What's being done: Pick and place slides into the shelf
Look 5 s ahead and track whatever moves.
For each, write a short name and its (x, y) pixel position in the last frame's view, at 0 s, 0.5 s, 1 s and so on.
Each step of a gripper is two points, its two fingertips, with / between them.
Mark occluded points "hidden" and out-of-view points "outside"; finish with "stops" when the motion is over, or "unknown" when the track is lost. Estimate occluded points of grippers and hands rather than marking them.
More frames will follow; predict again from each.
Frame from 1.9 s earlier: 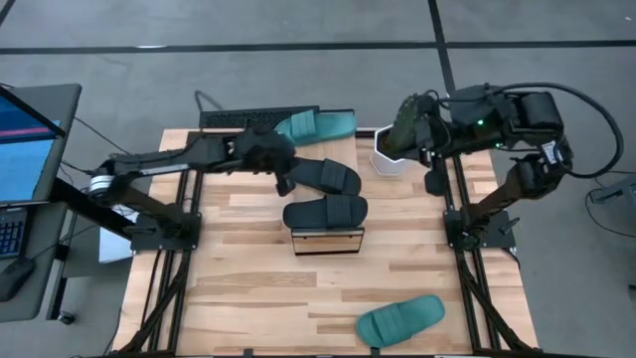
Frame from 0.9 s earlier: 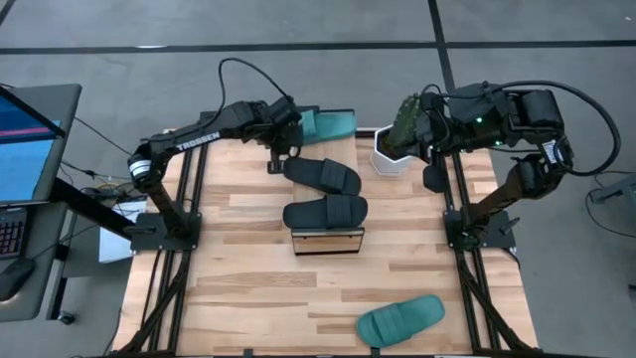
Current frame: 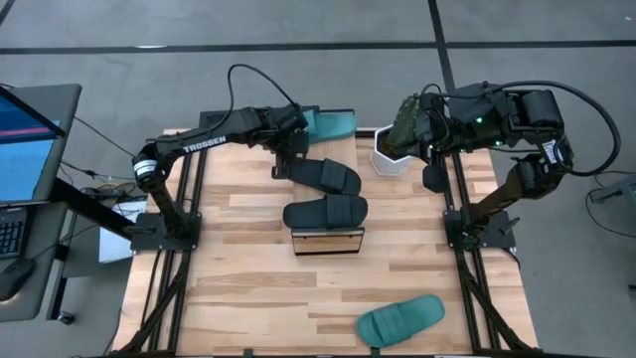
robot's left gripper: (296, 154)/(296, 154) (297, 159)/(297, 159) (299, 167)/(299, 167) (298, 155)/(298, 155) (294, 152)/(294, 152) (295, 160)/(295, 160) (298, 172)/(298, 172) (291, 168)/(291, 168) (282, 160)/(282, 160) (274, 163)/(274, 163) (276, 171)/(276, 171)
robot's right gripper: (394, 151)/(394, 151) (394, 153)/(394, 153) (394, 160)/(394, 160) (394, 160)/(394, 160) (394, 160)/(394, 160) (394, 160)/(394, 160) (394, 160)/(394, 160) (382, 153)/(382, 153) (365, 147)/(365, 147) (354, 149)/(354, 149) (350, 159)/(350, 159)

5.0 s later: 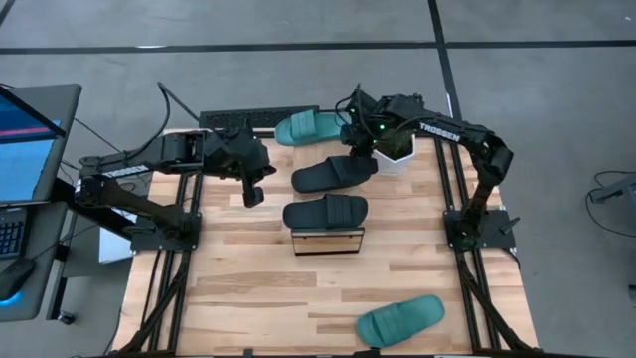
black slide sandal: (331, 175) (330, 178) (328, 184) (328, 184) (328, 184) (328, 187) stops
robot's left gripper: (276, 171)/(276, 171) (277, 171)/(277, 171) (277, 171)/(277, 171) (277, 171)/(277, 171) (277, 171)/(277, 171) (277, 171)/(277, 171) (277, 171)/(277, 171) (289, 176)/(289, 176) (284, 177)/(284, 177) (280, 197)/(280, 197) (274, 223)/(274, 223)
robot's right gripper: (350, 159)/(350, 159) (349, 163)/(349, 163) (349, 169)/(349, 169) (344, 156)/(344, 156) (337, 164)/(337, 164) (338, 173)/(338, 173) (339, 176)/(339, 176) (335, 147)/(335, 147) (423, 149)/(423, 149) (412, 217)/(412, 217) (404, 269)/(404, 269)

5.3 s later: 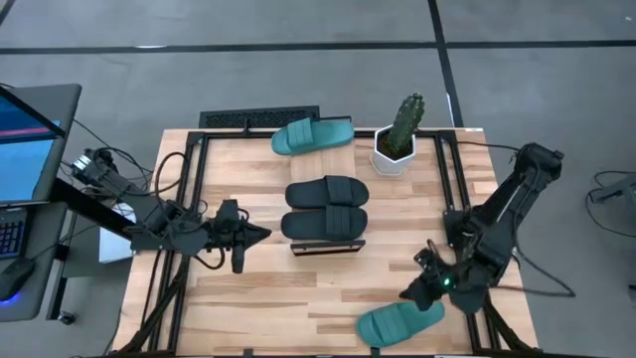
teal slide sandal: (399, 320) (399, 320) (399, 320) (398, 321) (392, 311) (380, 256) (357, 210) (325, 169) (319, 150) stops
robot's left gripper: (272, 232)/(272, 232) (268, 245)/(268, 245) (265, 250)/(265, 250) (265, 251)/(265, 251) (264, 251)/(264, 251) (261, 257)/(261, 257) (255, 236)/(255, 236) (243, 195)/(243, 195) (241, 186)/(241, 186) stops
robot's right gripper: (400, 296)/(401, 295) (394, 330)/(400, 326) (398, 327)/(407, 322) (390, 326)/(399, 321) (383, 332)/(383, 332) (381, 288)/(381, 288) (349, 189)/(349, 189) (307, 159)/(307, 159) (309, 148)/(309, 148) (312, 151)/(312, 151) (309, 159)/(309, 159)

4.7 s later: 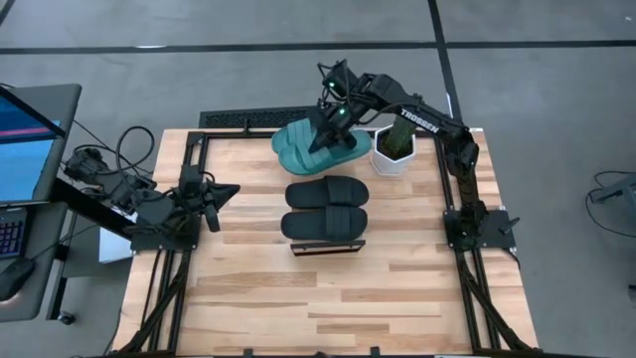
teal slide sandal: (324, 151) (322, 153) (320, 155) (319, 156) (319, 158) (314, 163) stops
robot's right gripper: (311, 153)/(311, 153) (307, 162)/(307, 162) (303, 164)/(303, 164) (304, 158)/(304, 158) (304, 160)/(304, 160) (297, 165)/(297, 165) (298, 160)/(298, 160) (295, 159)/(301, 161) (293, 158)/(304, 162) (301, 147)/(312, 151) (337, 135)/(345, 136)

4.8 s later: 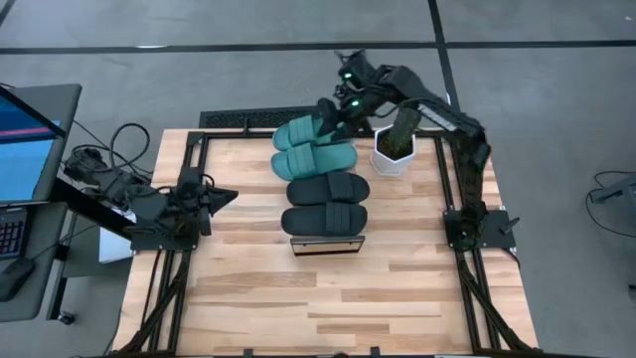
robot's left gripper: (240, 194)/(240, 194) (217, 182)/(217, 182) (216, 207)/(216, 207) (227, 220)/(227, 220) (235, 224)/(235, 224) (238, 224)/(238, 224) (240, 228)/(240, 228) stops
robot's right gripper: (317, 137)/(328, 141) (389, 125)/(393, 114) (390, 194)/(389, 178) (398, 221)/(395, 207) (404, 224)/(401, 212) (402, 228)/(399, 218) stops

